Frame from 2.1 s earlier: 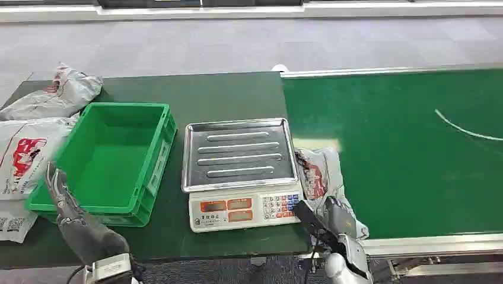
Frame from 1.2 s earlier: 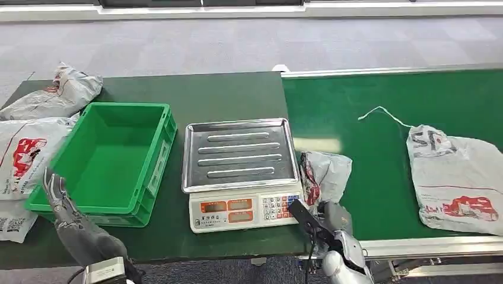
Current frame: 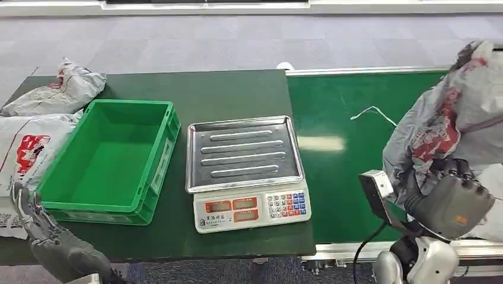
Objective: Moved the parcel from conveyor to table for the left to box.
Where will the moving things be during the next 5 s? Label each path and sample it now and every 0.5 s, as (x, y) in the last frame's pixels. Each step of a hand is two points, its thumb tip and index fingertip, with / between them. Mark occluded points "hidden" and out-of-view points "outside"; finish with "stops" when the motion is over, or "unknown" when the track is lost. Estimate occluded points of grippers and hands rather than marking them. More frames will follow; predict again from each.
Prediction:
crumpled grey parcel with red print: (444, 126) (298, 83) (245, 91) (245, 118) (244, 132) (243, 141) stops
flat white parcel with string: (452, 184) (445, 184) (440, 184) (435, 185) (429, 185) (424, 185) (418, 185) (412, 185) (404, 185) (398, 185) (392, 185)
left robot hand: (102, 262)/(36, 195) (109, 250)/(47, 181) (118, 242)/(62, 174) (118, 244)/(64, 176) (116, 247)/(60, 179) (112, 250)/(55, 181) (93, 254)/(40, 186) (56, 241)/(30, 185) (164, 153)/(143, 100) (198, 143)/(207, 97) (219, 143)/(230, 105)
right robot hand: (412, 170)/(434, 163) (297, 122)/(303, 106) (253, 114)/(257, 99) (247, 129)/(254, 117) (243, 139)/(251, 126) (238, 144)/(249, 124) (243, 141)/(261, 105) (301, 142)/(353, 105) (408, 172)/(501, 167) (407, 176)/(489, 166) (393, 175)/(466, 161)

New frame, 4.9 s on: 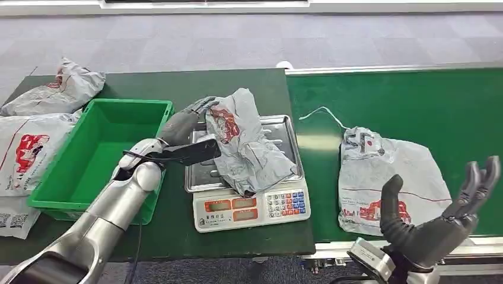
crumpled grey parcel with red print: (244, 142) (244, 142) (244, 142) (238, 140) (231, 139) (243, 134) (245, 134) (237, 123) (225, 108) (185, 95) (138, 81)
flat white parcel with string: (393, 185) (386, 186) (380, 186) (373, 186) (365, 187) (360, 187) (358, 187) (356, 186) (354, 185) stops
left robot hand: (211, 140)/(219, 102) (250, 158)/(277, 115) (271, 180)/(307, 144) (264, 186)/(296, 156) (258, 192)/(285, 169) (262, 182)/(272, 172) (260, 181)/(269, 172) (251, 151)/(259, 142) (240, 114)/(248, 104) (190, 82)/(197, 74) (131, 52)/(137, 47)
right robot hand: (397, 177)/(472, 163) (380, 169)/(442, 150) (376, 167)/(437, 148) (361, 156)/(418, 133) (346, 145)/(398, 118) (336, 141)/(385, 111) (330, 143)/(377, 113) (332, 154)/(379, 125) (337, 168)/(384, 141) (340, 176)/(387, 149) (342, 182)/(389, 157)

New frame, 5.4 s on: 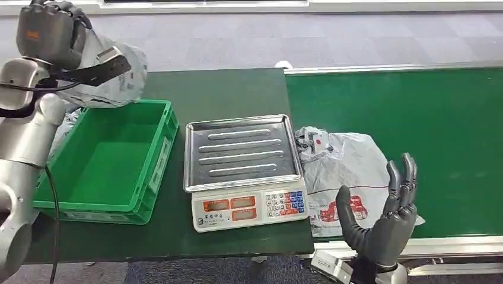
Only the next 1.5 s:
crumpled grey parcel with red print: (101, 71) (108, 126) (113, 161) (115, 163)
left robot hand: (83, 27)/(90, 24) (95, 95)/(102, 91) (108, 139)/(113, 128) (119, 144)/(119, 122)
right robot hand: (343, 187)/(391, 162) (348, 184)/(399, 158) (351, 181)/(405, 156) (351, 181)/(406, 156)

